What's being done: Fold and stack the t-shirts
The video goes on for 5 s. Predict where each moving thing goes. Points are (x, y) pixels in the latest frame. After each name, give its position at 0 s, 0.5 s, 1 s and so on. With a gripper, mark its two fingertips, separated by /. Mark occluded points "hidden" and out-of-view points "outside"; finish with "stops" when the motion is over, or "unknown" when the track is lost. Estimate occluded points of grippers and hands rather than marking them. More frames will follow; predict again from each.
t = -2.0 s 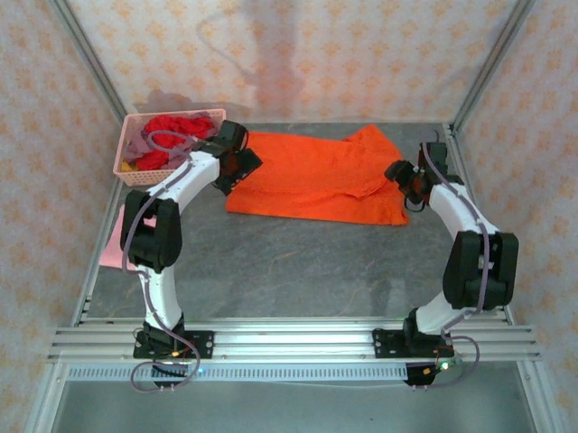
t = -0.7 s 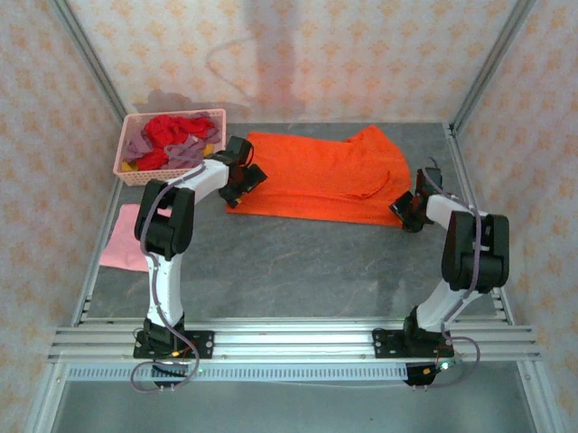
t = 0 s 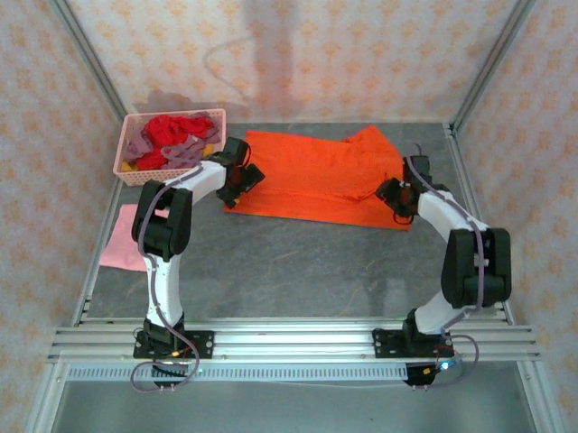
orange t-shirt: (321, 180) (315, 189) (307, 213) (304, 219) (304, 219) (304, 219) (304, 219) (304, 219) (304, 219) (309, 221) (321, 226)
robot's left gripper: (239, 199)/(259, 181) (233, 211)/(253, 192) (222, 245)/(243, 225) (214, 229)/(240, 210) (207, 231)/(235, 214) (205, 237)/(234, 221) (206, 235)/(235, 220) (207, 236)/(235, 221) (217, 222)/(245, 208) (233, 208)/(254, 198) (246, 219)/(267, 208)
robot's right gripper: (377, 196)/(391, 203) (364, 214)/(375, 220) (370, 242)/(383, 248) (344, 227)/(358, 233) (333, 217)/(343, 222) (323, 188)/(338, 193) (343, 215)/(358, 221) (320, 200)/(333, 205) (343, 189)/(368, 199) (342, 197)/(362, 204) (362, 203)/(382, 211)

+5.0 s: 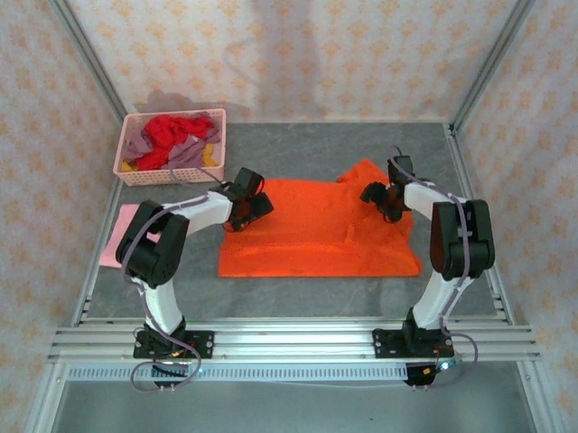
robot's left gripper: (246, 220)/(268, 209) (240, 193)/(264, 181) (226, 186)/(238, 181) (228, 190)/(237, 185) (232, 191)/(233, 191) (232, 192)/(232, 192) (232, 192)/(232, 192) (232, 192)/(232, 192) (232, 193)/(232, 193) (233, 194)/(233, 194) (231, 182)/(231, 182)
robot's right gripper: (363, 203)/(382, 211) (352, 188)/(376, 192) (335, 178)/(359, 179) (335, 179)/(359, 180) (337, 180)/(361, 181) (356, 159)/(377, 160) (353, 165)/(367, 165) (354, 165)/(368, 164) (355, 166)/(364, 165) (360, 166)/(360, 166) (365, 159)/(365, 159)

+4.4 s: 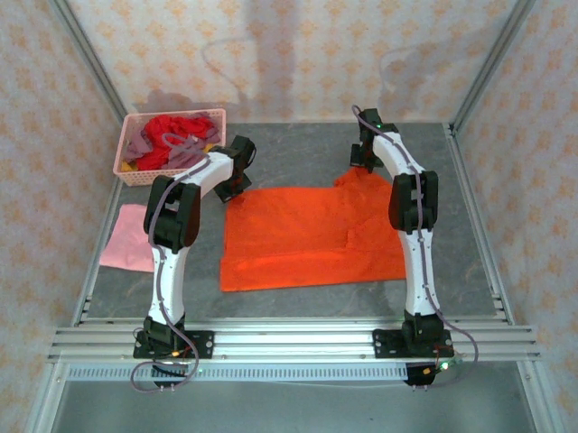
orange t-shirt: (321, 234) (319, 233) (318, 232) (317, 232) (316, 240) (315, 247) (315, 251) (314, 252) (313, 253) (312, 255) (310, 257)
robot's left gripper: (233, 194)/(233, 194) (231, 185)/(231, 185) (228, 180)/(228, 180) (225, 189)/(225, 189) (221, 200)/(221, 200) (219, 214)/(219, 214) (219, 222)/(219, 222) (222, 224)/(222, 224) (219, 229)/(219, 229) (220, 240)/(220, 240) (218, 255)/(218, 255)
robot's right gripper: (360, 166)/(360, 166) (363, 163)/(363, 163) (372, 164)/(372, 164) (379, 173)/(379, 173) (384, 195)/(384, 195) (393, 215)/(393, 215) (396, 229)/(396, 229) (400, 234)/(400, 234) (400, 233)/(400, 233) (397, 234)/(397, 234) (394, 235)/(394, 235)

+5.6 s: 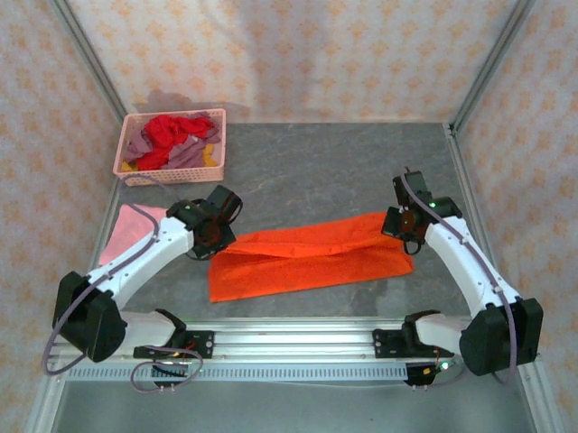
orange t-shirt: (310, 257) (305, 262) (303, 264) (303, 264) (301, 263) (305, 244) (309, 226) stops
robot's left gripper: (218, 245)/(218, 245) (211, 274)/(211, 274) (212, 284)/(212, 284) (197, 273)/(226, 260) (220, 260)/(229, 256) (226, 234)/(235, 230) (233, 207)/(250, 201) (220, 219)/(248, 209) (220, 223)/(248, 213) stops
robot's right gripper: (394, 232)/(394, 232) (392, 234)/(392, 234) (386, 242)/(386, 242) (371, 233)/(394, 236) (351, 230)/(362, 232) (356, 221)/(367, 223) (355, 207)/(369, 209) (346, 236)/(352, 236) (345, 239)/(357, 241) (367, 234)/(385, 240) (378, 259)/(379, 260)

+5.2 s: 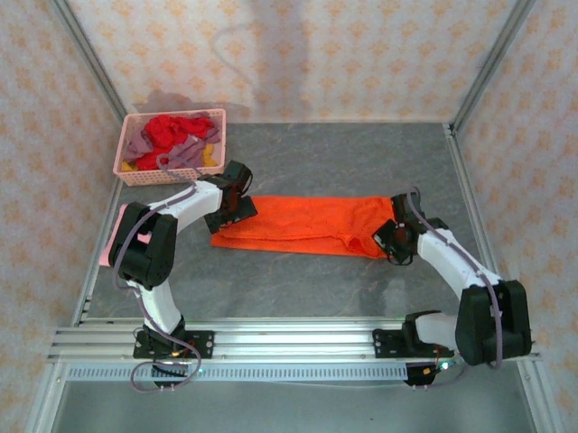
orange t-shirt: (309, 226) (309, 226) (309, 226) (310, 224) (311, 220) (308, 219) (305, 217) (303, 216) (303, 213) (303, 211) (301, 209)
robot's left gripper: (222, 225)/(249, 215) (222, 225)/(248, 215) (221, 227)/(247, 217) (237, 204)/(259, 197) (246, 219)/(262, 215) (260, 253)/(278, 249) (248, 235)/(273, 231) (237, 250)/(255, 249) (246, 266)/(247, 266) (265, 274)/(265, 274) (271, 275)/(276, 274)
robot's right gripper: (378, 246)/(378, 246) (365, 225)/(376, 233) (368, 217)/(384, 225) (363, 241)/(369, 244) (368, 219)/(373, 221) (349, 175)/(355, 178) (345, 173)/(361, 179) (344, 192)/(355, 198) (341, 188)/(347, 191) (327, 170)/(330, 172) (311, 162)/(322, 167)

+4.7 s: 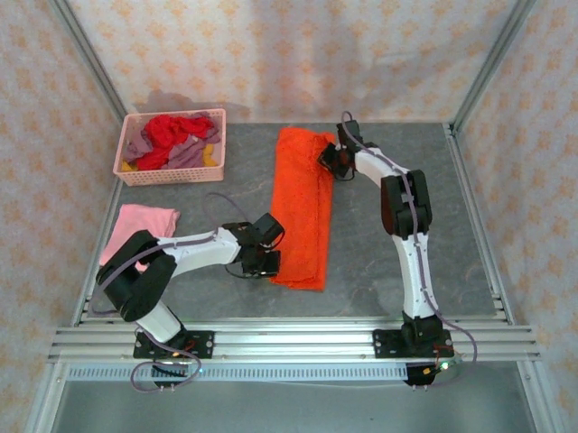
orange t-shirt: (301, 209) (301, 209) (301, 209) (301, 209) (301, 209) (301, 209) (301, 209) (299, 211) (297, 209) (296, 200) (297, 194)
robot's left gripper: (274, 275)/(274, 275) (264, 271)/(278, 270) (246, 269)/(269, 264) (254, 271)/(272, 267) (254, 275)/(270, 270) (262, 275)/(274, 271) (266, 280)/(271, 279) (269, 280)/(269, 280) (266, 285)/(266, 285) (267, 250)/(267, 250) (268, 224)/(268, 224)
robot's right gripper: (317, 164)/(320, 166) (317, 166)/(334, 173) (335, 216)/(358, 226) (303, 277)/(322, 283) (305, 279)/(323, 286) (314, 285)/(327, 291) (315, 286)/(321, 289) (317, 287)/(317, 287) (322, 287)/(322, 287) (321, 244)/(321, 244) (319, 218)/(319, 218)

